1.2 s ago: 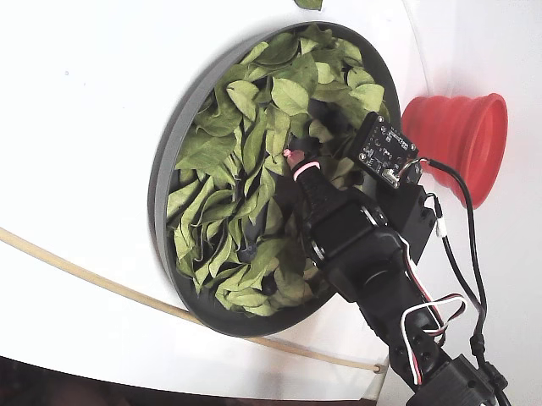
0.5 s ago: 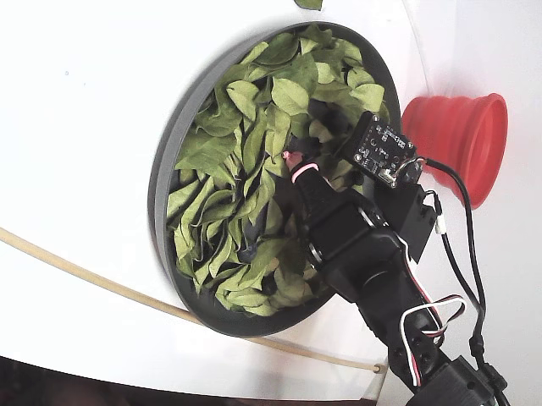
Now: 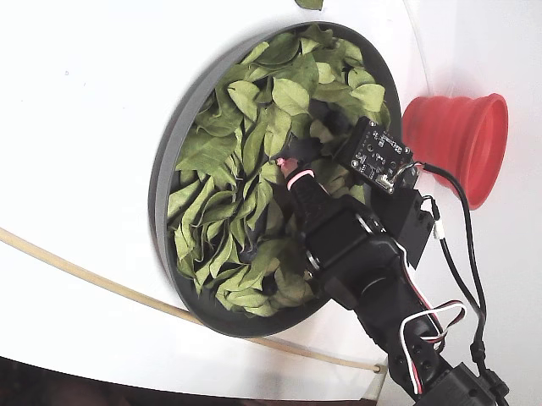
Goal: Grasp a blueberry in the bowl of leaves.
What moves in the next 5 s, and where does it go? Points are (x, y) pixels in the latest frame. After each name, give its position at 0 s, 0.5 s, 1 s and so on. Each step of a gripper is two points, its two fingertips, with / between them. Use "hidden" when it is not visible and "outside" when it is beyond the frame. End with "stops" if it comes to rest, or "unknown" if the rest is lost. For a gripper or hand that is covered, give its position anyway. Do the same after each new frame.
gripper: (311, 185)/(304, 176) (326, 173)/(317, 162) (321, 168)/(312, 154) (327, 156)/(318, 141) (311, 153)/(301, 138) (300, 145)/(290, 130) (291, 147)/(280, 133) (296, 148)/(288, 139) (283, 160)/(272, 149) (280, 170)/(268, 161) (280, 172)/(274, 168)

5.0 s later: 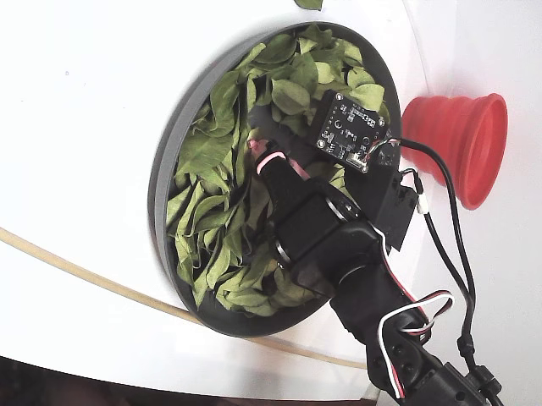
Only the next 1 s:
gripper: (280, 172)/(274, 168) (280, 172)/(276, 169) (300, 168)/(297, 166)

